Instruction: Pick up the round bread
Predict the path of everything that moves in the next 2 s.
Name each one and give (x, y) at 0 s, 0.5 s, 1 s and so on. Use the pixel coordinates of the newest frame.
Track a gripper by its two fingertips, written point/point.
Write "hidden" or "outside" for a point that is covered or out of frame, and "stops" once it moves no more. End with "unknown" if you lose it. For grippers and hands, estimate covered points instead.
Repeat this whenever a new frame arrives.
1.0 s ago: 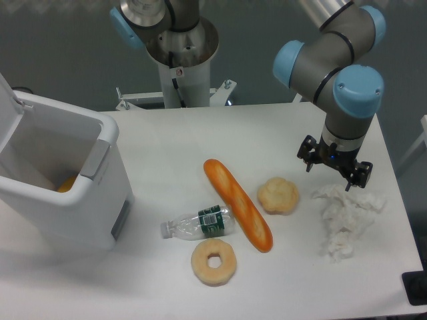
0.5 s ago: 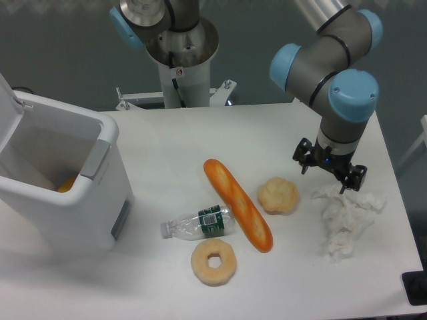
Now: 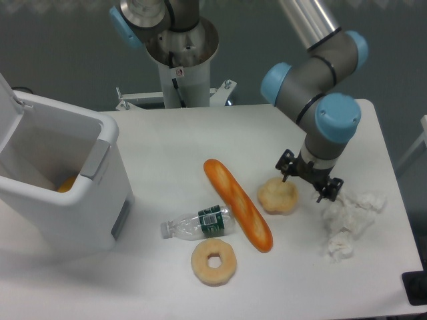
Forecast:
round bread bun: (278, 196) (278, 196) (278, 196) (278, 200) (291, 198)
gripper: (319, 198)/(288, 179) (308, 209)/(278, 189) (298, 212)/(275, 195) (286, 202)/(286, 202) (302, 201)/(302, 201)

